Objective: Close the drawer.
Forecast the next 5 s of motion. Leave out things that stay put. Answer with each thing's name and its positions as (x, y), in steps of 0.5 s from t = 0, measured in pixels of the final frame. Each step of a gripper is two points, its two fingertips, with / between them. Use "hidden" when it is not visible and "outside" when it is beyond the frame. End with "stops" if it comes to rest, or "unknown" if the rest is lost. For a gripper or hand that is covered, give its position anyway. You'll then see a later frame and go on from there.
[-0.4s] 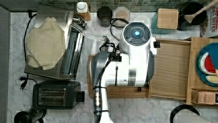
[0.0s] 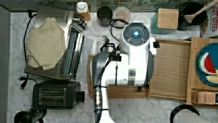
wooden drawer: (170, 69) (170, 69) (170, 69) (170, 69) (170, 69) (171, 69) (179, 69) (189, 70) (199, 70) stops
gripper: (130, 59)/(127, 57) (130, 56)/(127, 55) (130, 59)/(127, 58) (133, 60)/(131, 59) (139, 62)/(137, 61) (141, 61)/(138, 61) (148, 63)/(145, 63) (165, 64)/(162, 64) (176, 66)/(174, 66) stops

